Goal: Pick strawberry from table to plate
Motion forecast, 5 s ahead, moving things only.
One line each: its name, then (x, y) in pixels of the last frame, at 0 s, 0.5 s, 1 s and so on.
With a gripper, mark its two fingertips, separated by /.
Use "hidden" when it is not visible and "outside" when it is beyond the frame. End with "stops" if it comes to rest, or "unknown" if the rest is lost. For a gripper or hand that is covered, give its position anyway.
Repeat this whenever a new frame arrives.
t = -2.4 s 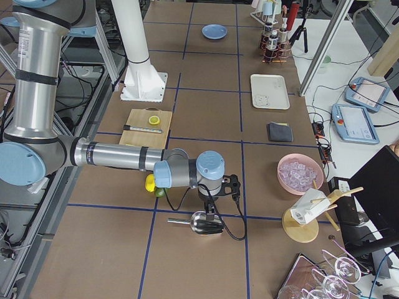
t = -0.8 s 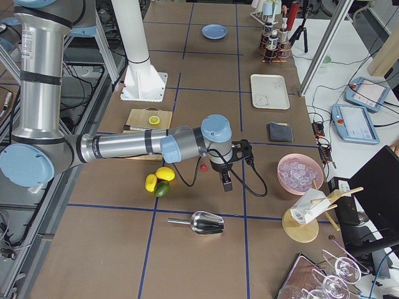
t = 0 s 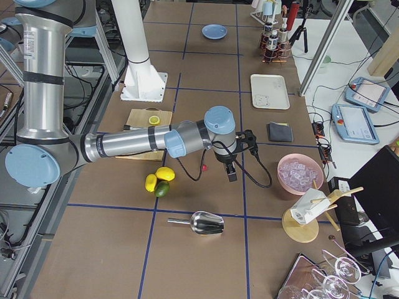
blue plate: (214, 31) (214, 31) (214, 31) (214, 31) (214, 33) (219, 39) (227, 48) (219, 73) (216, 81) (214, 84) (212, 88)
robot's left gripper: outside (227, 8)/(222, 13) (221, 19)/(219, 23) (219, 25)/(216, 28) (217, 29)/(216, 30) (220, 30)/(220, 30) (230, 41)/(230, 41) (219, 73)/(219, 73) (215, 79)/(215, 80) (215, 79)/(215, 80) (230, 51)/(227, 56)
robot's right gripper: (226, 159)/(232, 178) (227, 158)/(233, 178) (227, 161)/(232, 181) (226, 161)/(232, 181) (226, 162)/(231, 182) (226, 161)/(231, 181) (225, 161)/(231, 181) (225, 161)/(231, 181) (225, 160)/(231, 180) (225, 160)/(231, 180) (230, 149)/(238, 168)

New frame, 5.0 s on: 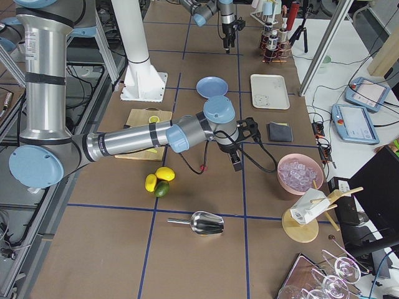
red strawberry: (203, 168) (203, 168) (203, 168) (203, 168) (203, 168) (203, 168) (203, 168) (206, 159) (215, 134) (222, 106) (218, 100)
robot's left gripper: (230, 52)/(226, 57) (242, 10)/(237, 17) outside outside stops
robot's right gripper: (230, 149)/(237, 169) (230, 129)/(239, 145) (221, 114)/(228, 130) (209, 126)/(214, 141) (207, 147)/(211, 162) (205, 159)/(210, 174) (203, 161)/(207, 173) (204, 163)/(206, 168) (216, 136)/(217, 141) (223, 97)/(224, 101) (217, 84)/(217, 88)

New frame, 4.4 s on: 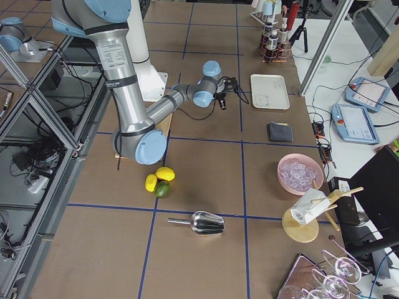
red strawberry: (223, 107) (219, 100) (215, 94) (211, 88) stops
robot's right gripper: (223, 102)/(225, 106) (218, 84)/(219, 88) (213, 87)/(214, 90) (211, 88)/(211, 91) (212, 87)/(212, 91) (216, 82)/(217, 90) (236, 97)/(240, 107) (246, 144)/(254, 160) (217, 192)/(219, 213) (215, 196)/(215, 218) (214, 196)/(215, 218)

